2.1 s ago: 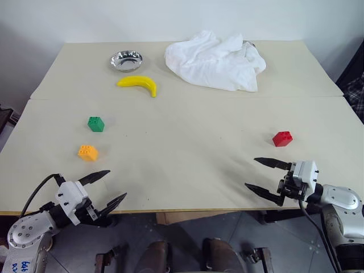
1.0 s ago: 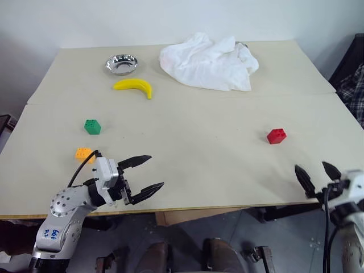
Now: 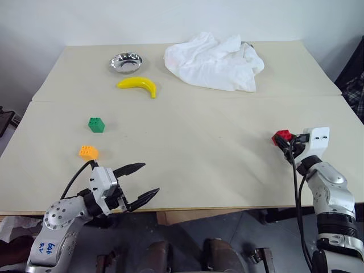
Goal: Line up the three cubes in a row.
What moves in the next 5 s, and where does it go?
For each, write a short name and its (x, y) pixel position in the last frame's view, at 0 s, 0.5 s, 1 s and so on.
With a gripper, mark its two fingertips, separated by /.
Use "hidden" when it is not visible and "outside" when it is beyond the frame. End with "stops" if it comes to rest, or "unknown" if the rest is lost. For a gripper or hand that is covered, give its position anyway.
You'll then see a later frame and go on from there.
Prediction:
red toy block: (282, 138) (254, 148) (236, 158) (231, 159) (231, 160) (237, 162) stops
green toy block: (96, 125) (95, 125) (94, 125) (92, 126) (94, 125) (102, 122) (102, 122) (101, 122) (100, 122) (102, 122) (136, 119)
left gripper: (146, 164)/(160, 188) (141, 164)/(154, 189) (137, 166)/(149, 191) (135, 168)/(147, 193) (100, 175)/(118, 192) (46, 190)/(72, 190) (64, 162)/(89, 164) (76, 106)/(102, 106) (93, 118)/(111, 122) (98, 119)/(109, 122) (135, 113)/(142, 123)
right gripper: (275, 136)/(290, 134) (249, 151)/(256, 141) (233, 165)/(233, 149) (228, 169)/(226, 149) (244, 169)/(243, 143) (258, 201)/(258, 170) (252, 194)/(255, 164) (251, 195)/(253, 165) (249, 198)/(250, 167) (248, 198)/(249, 168) (265, 197)/(268, 167)

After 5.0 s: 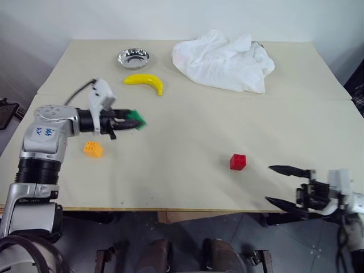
green toy block: (136, 119) (191, 157) (202, 154) (205, 158) (206, 160) (203, 159) stops
orange toy block: (93, 150) (92, 150) (93, 149) (96, 148) (97, 148) (93, 149) (92, 150) (93, 149) (92, 149) (93, 149) (116, 146)
left gripper: (135, 113)/(142, 123) (194, 149)/(195, 164) (205, 146)/(205, 160) (207, 148)/(207, 165) (209, 143)/(208, 170) (190, 123)/(190, 149) (92, 132)/(110, 149) (43, 168)/(72, 171) (67, 152)/(93, 153) (82, 149)/(102, 149) (110, 144)/(118, 149)
right gripper: (265, 197)/(268, 167) (282, 208)/(283, 175) (278, 216)/(279, 183) (276, 212)/(278, 178) (273, 211)/(274, 177) (267, 205)/(269, 172) (257, 194)/(258, 162) (250, 192)/(249, 159) (252, 194)/(249, 162) (252, 197)/(250, 165) (256, 199)/(255, 167)

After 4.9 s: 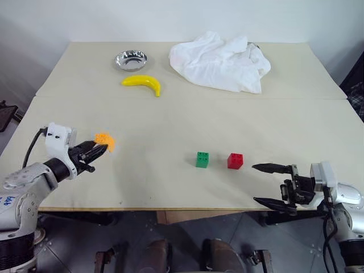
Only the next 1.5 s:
orange toy block: (105, 142) (164, 160) (171, 159) (173, 159)
left gripper: (97, 142)/(108, 145) (160, 152)/(160, 165) (167, 149)/(166, 165) (168, 145)/(166, 165)
right gripper: (253, 198)/(251, 166) (267, 202)/(268, 171) (268, 206)/(270, 173) (267, 209)/(270, 175)

